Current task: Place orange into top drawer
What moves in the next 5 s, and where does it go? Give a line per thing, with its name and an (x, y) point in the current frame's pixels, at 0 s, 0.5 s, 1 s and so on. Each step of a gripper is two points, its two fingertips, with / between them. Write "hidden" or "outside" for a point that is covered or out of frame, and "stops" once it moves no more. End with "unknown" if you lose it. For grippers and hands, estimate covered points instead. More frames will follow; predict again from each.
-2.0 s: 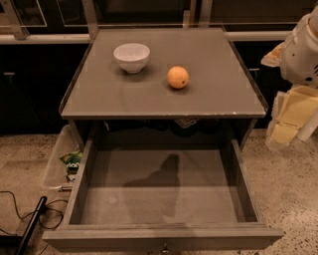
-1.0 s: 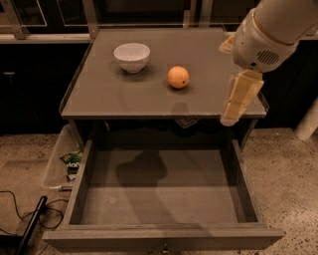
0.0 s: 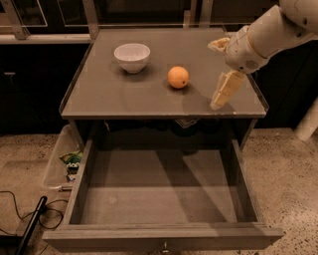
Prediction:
robot gripper: (209, 46)/(214, 107) (208, 47)/(212, 107) (209, 49)/(210, 106) (211, 51)/(206, 101) (207, 52)/(200, 95) (196, 50)/(191, 90) (186, 50)/(185, 88) (181, 57)/(181, 85) (176, 64)/(176, 83) stops

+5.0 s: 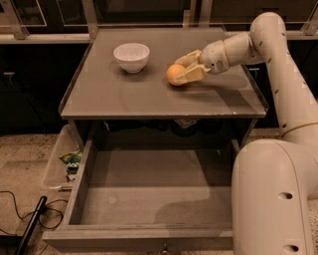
orange: (177, 75) (178, 75) (182, 73) (194, 72) (209, 73) (212, 98) (200, 137) (193, 153) (191, 162) (188, 174) (187, 182)
robot gripper: (175, 63)/(176, 80) (177, 62)/(177, 80) (180, 59)/(181, 79) (191, 57)/(192, 79) (208, 55)/(208, 83) (211, 80)/(209, 110) (198, 121)/(197, 149) (191, 137)/(190, 164) (188, 147)/(187, 172) (185, 161)/(184, 184) (185, 168)/(183, 191)

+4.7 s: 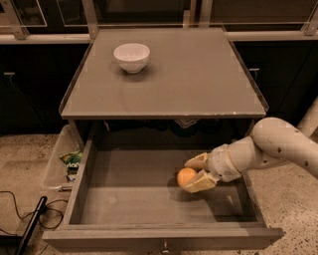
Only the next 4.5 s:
orange: (187, 178) (187, 183) (187, 185) (187, 185) (187, 188) (192, 188) stops
robot gripper: (185, 165)/(184, 187) (185, 170)/(183, 192) (184, 172)/(183, 194) (184, 173)/(183, 194) (184, 175)/(184, 200) (190, 164)/(189, 209) (195, 157)/(195, 210) (204, 144)/(206, 200) (223, 114)/(225, 174) (236, 93)/(238, 157)

